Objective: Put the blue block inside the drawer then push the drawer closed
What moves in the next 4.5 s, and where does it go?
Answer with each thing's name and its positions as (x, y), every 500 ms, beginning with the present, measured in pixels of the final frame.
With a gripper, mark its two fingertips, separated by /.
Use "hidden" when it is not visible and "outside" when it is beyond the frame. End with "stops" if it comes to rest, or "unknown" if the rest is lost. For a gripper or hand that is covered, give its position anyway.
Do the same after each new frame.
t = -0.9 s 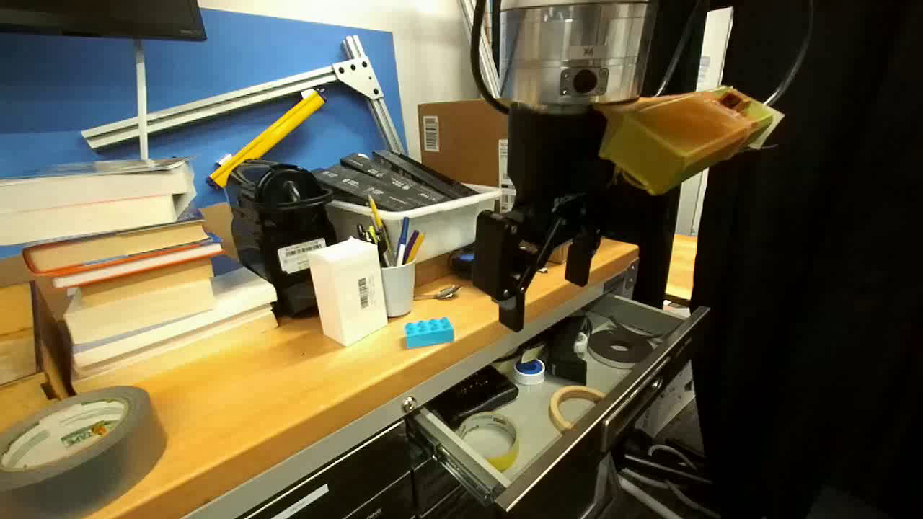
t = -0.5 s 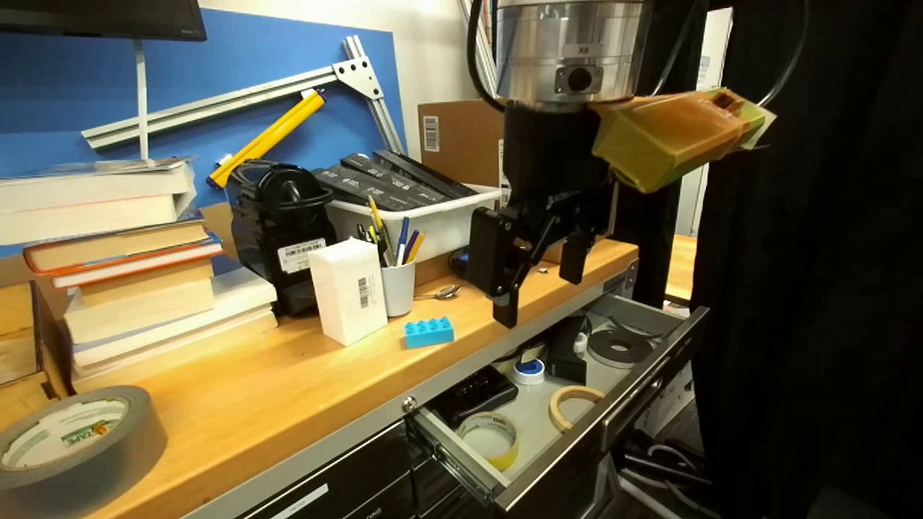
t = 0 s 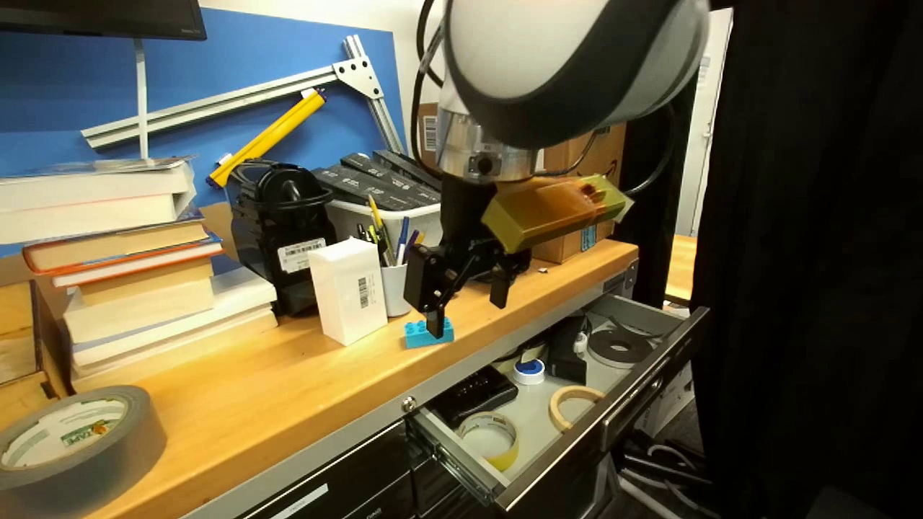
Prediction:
blue toy block: (428, 333) (428, 333) (446, 337) (466, 346) (519, 407) (538, 430) (536, 428) (518, 416) (477, 388) hidden
black metal drawer: (560, 396) (560, 396) (560, 396) (560, 396) (560, 396) (560, 396) (557, 395) (536, 384) (502, 365) (487, 357)
gripper: (495, 304)/(438, 332) (458, 319)/(404, 340) (454, 326)/(409, 342) (481, 336)/(440, 352) (544, 374)/(501, 390) (590, 383)/(532, 405) (662, 442)/(614, 484) (621, 473)/(567, 507) (556, 423)/(501, 446) (531, 384)/(477, 404)

